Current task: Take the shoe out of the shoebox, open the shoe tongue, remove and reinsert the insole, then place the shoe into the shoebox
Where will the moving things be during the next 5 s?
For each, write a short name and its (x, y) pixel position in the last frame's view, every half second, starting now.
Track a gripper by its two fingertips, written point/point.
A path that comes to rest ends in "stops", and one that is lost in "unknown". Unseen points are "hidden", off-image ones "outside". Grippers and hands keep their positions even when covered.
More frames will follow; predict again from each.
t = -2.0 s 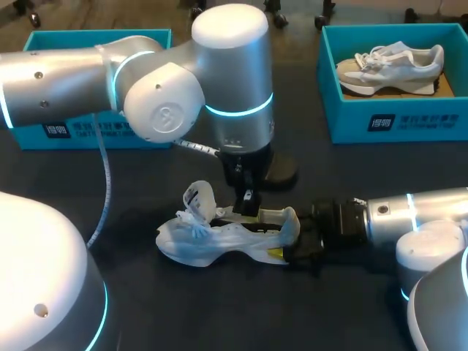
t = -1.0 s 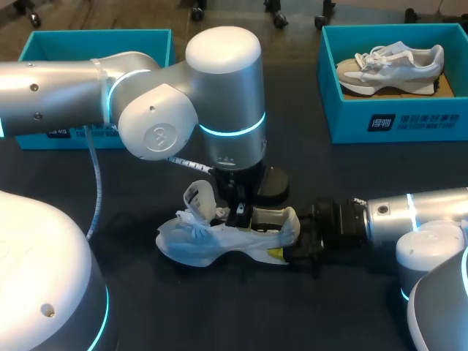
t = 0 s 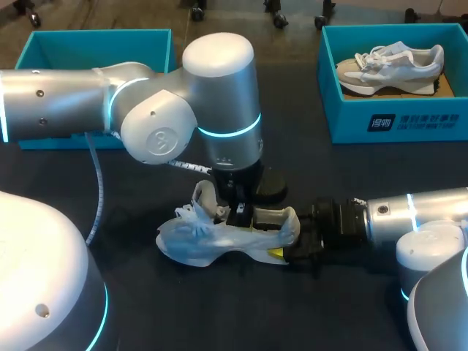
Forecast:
robot's left gripper: (247, 229)/(247, 230) (255, 219)/(255, 220) (268, 222)/(268, 222) (274, 221)/(274, 221) (275, 221)/(275, 222) (272, 225)/(272, 226) (261, 232)/(261, 232) (252, 236)/(252, 236) (246, 240)/(246, 240) (238, 245)/(237, 246) (237, 237)/(234, 250)

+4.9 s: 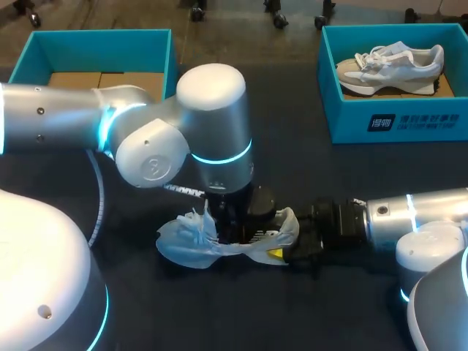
blue insole: (231, 240) (231, 239) (232, 238) (233, 235) (233, 232) (233, 229) (233, 226) stops
robot's left gripper: (239, 237)/(235, 251) (239, 237)/(237, 248) (241, 232)/(241, 234) (246, 219)/(246, 220) (249, 210)/(249, 211) (251, 205)/(251, 206) (244, 200)/(244, 201) (241, 197)/(241, 198) (240, 200)/(240, 202) (245, 201)/(244, 215) (249, 202)/(249, 203)

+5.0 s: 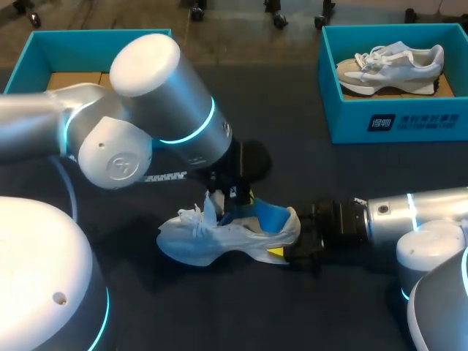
blue insole: (234, 223) (234, 218) (238, 217) (245, 218) (245, 217) (245, 217) (245, 217) (246, 217) (246, 217) (254, 211) (276, 188)
robot's left gripper: (249, 202)/(249, 203) (235, 200)/(236, 201) (255, 200)/(255, 201) (268, 207)/(269, 217) (268, 198)/(270, 217) (267, 186)/(271, 221) (271, 192)/(276, 221) (275, 196)/(278, 214) (278, 196)/(281, 210) (285, 197)/(285, 199) (301, 176)/(302, 178)

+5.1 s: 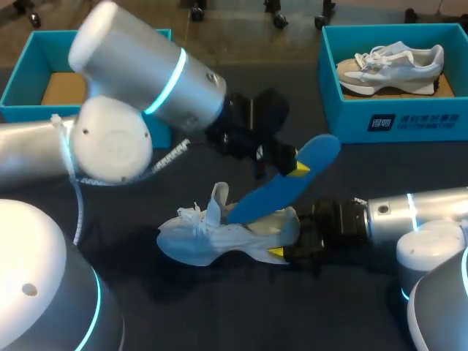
blue insole: (282, 183) (276, 145) (246, 117) (240, 106) (226, 116) (214, 117) (205, 111) (200, 109) stops
robot's left gripper: (306, 168)/(306, 170) (292, 126)/(291, 128) (259, 99)/(258, 101) (254, 84)/(253, 86) (235, 93)/(235, 94) (233, 80)/(233, 81) (205, 80)/(205, 82) (206, 78)/(205, 80) stops
robot's right gripper: (269, 251)/(270, 224) (269, 251)/(270, 224) (269, 251)/(270, 224) (269, 251)/(270, 224) (269, 251)/(270, 224) (269, 251)/(270, 224) (269, 251)/(270, 224) (269, 252)/(270, 223) (281, 255)/(283, 221) (289, 234)/(291, 202) (279, 225)/(283, 193)

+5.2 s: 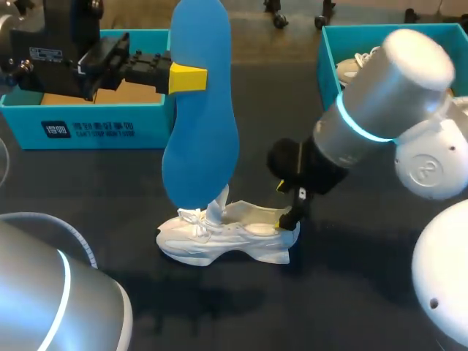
white sneaker: (227, 235) (227, 235) (227, 235) (227, 235) (227, 235) (227, 235) (227, 232) (228, 226) (231, 224) (244, 220) (251, 219)
robot's right gripper: (278, 229)/(281, 195) (278, 236)/(280, 201) (266, 228)/(267, 192) (259, 220)/(259, 187) (257, 228)/(258, 196) (258, 220)/(258, 208) (257, 218)/(257, 217) (260, 222)/(261, 221) (257, 220)/(259, 219) (261, 230)/(263, 230) (265, 233)/(267, 233)

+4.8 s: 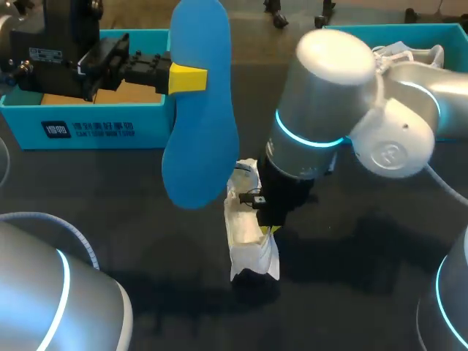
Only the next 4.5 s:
white sneaker: (250, 217) (252, 221) (251, 224) (250, 226) stops
blue insole: (200, 108) (200, 108) (200, 108) (200, 108) (200, 108) (200, 108) (200, 107) (200, 106) (200, 97) (200, 98)
robot's left gripper: (207, 78)/(206, 79) (207, 78)/(206, 79) (207, 78)/(206, 79) (207, 78)/(206, 79) (207, 78)/(206, 79) (207, 78)/(206, 79) (206, 78)/(206, 79) (206, 78)/(206, 79) (204, 76)/(203, 79) (199, 89)/(198, 92)
robot's right gripper: (264, 232)/(266, 232) (267, 234)/(269, 234) (266, 241)/(267, 241) (259, 245)/(270, 245) (260, 230)/(293, 236) (269, 201)/(297, 212) (291, 181)/(305, 199) (283, 170)/(292, 194) (285, 155)/(290, 183) (286, 157)/(289, 185)

